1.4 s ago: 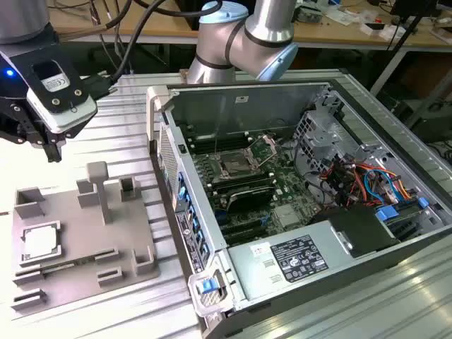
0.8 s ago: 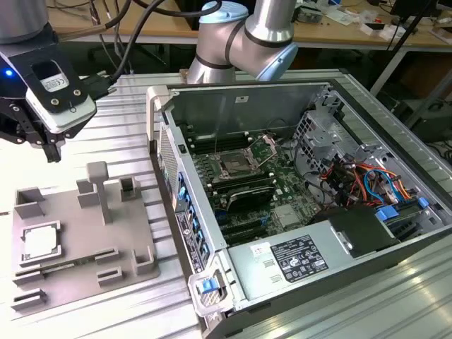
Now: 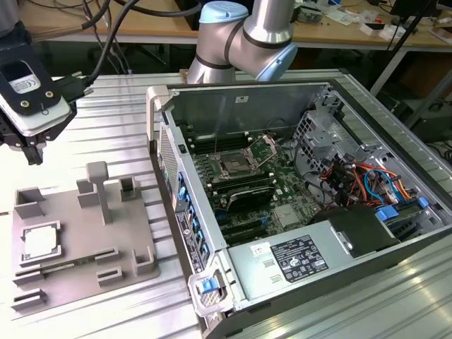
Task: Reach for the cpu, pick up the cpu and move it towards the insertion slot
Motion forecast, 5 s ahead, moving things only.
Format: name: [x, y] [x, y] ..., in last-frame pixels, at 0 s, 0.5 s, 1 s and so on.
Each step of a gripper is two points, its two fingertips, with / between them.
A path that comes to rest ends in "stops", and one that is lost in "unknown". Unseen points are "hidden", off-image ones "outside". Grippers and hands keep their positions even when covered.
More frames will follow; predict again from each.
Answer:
black two-finger gripper: [32, 164]/[39, 163] [24, 168]/[36, 166] [17, 172]/[33, 170] [10, 176]/[30, 173] [2, 179]/[27, 176] [0, 189]/[34, 183] [0, 194]/[34, 188] [0, 201]/[35, 194] [0, 206]/[38, 199] stops

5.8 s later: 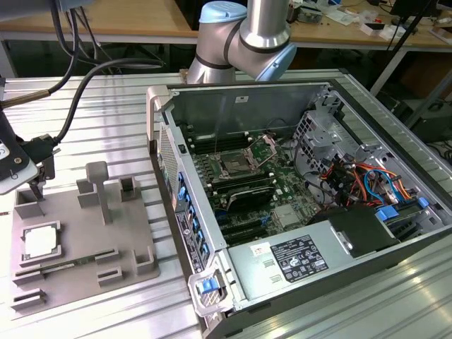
black two-finger gripper: [0, 206]/[40, 199] [0, 209]/[41, 202] [0, 214]/[43, 206] [1, 219]/[46, 211] [4, 224]/[49, 217] [7, 230]/[52, 222] [10, 234]/[54, 227] [13, 238]/[55, 230] [15, 241]/[56, 233] [17, 245]/[57, 237] [20, 248]/[59, 240]

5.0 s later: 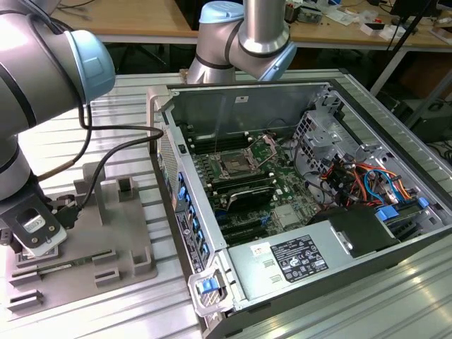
silver square CPU: [37, 242] [37, 241] [37, 240] [37, 239] [36, 238] [36, 237] [35, 236] stops
black two-finger gripper: [20, 248]/[59, 240] [19, 246]/[57, 239] [19, 244]/[56, 237] [18, 243]/[55, 235] [18, 241]/[54, 234] [17, 240]/[53, 233] [16, 240]/[53, 233] [16, 239]/[53, 232] stops

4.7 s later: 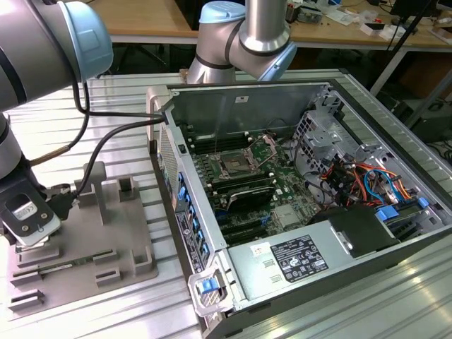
silver square CPU: [33, 234] [33, 233] [32, 232] [31, 231] [31, 231] [30, 230] [30, 230] [29, 229] [28, 227] [27, 226] [25, 224]
black two-finger gripper: [14, 237]/[52, 230] [13, 237]/[51, 229] [13, 236]/[50, 229] [12, 235]/[50, 228] [12, 235]/[49, 227] [11, 234]/[49, 227] [11, 234]/[48, 226] [10, 233]/[48, 225] [9, 232]/[47, 224] [8, 230]/[46, 222] [6, 228]/[45, 221]

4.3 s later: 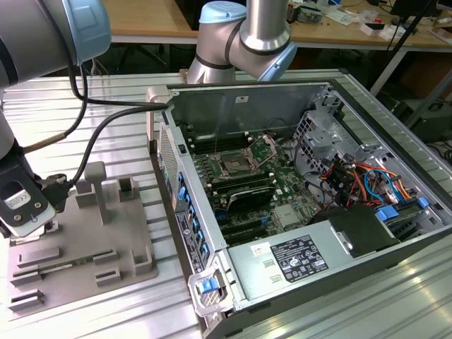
silver square CPU: [28, 227] [26, 225] [24, 223] [23, 220] [22, 219] [21, 219] [20, 218] [19, 216] [18, 214] [17, 213] [16, 211]
black two-finger gripper: [8, 231]/[47, 223] [7, 229]/[46, 221] [5, 227]/[45, 219] [3, 225]/[43, 218] [2, 224]/[43, 216] [2, 223]/[43, 216] [1, 222]/[42, 215] [1, 220]/[41, 214] [0, 219]/[40, 213] stops

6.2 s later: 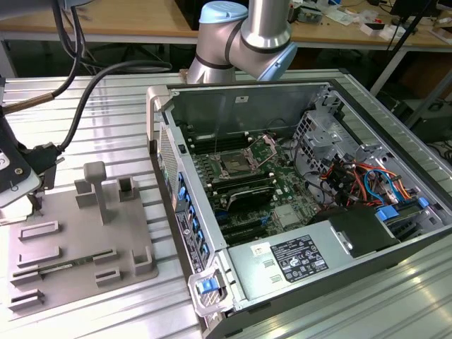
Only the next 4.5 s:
silver square CPU: [13, 208] [12, 207] [12, 206] [11, 205] [11, 203] [10, 202] [9, 200] [8, 198] [7, 196] [6, 195]
black two-finger gripper: [0, 213]/[37, 207] [0, 212]/[37, 207] [0, 211]/[36, 206] [0, 210]/[35, 205] [0, 209]/[35, 204] [0, 207]/[34, 203] [0, 206]/[34, 201] [0, 204]/[33, 200] stops

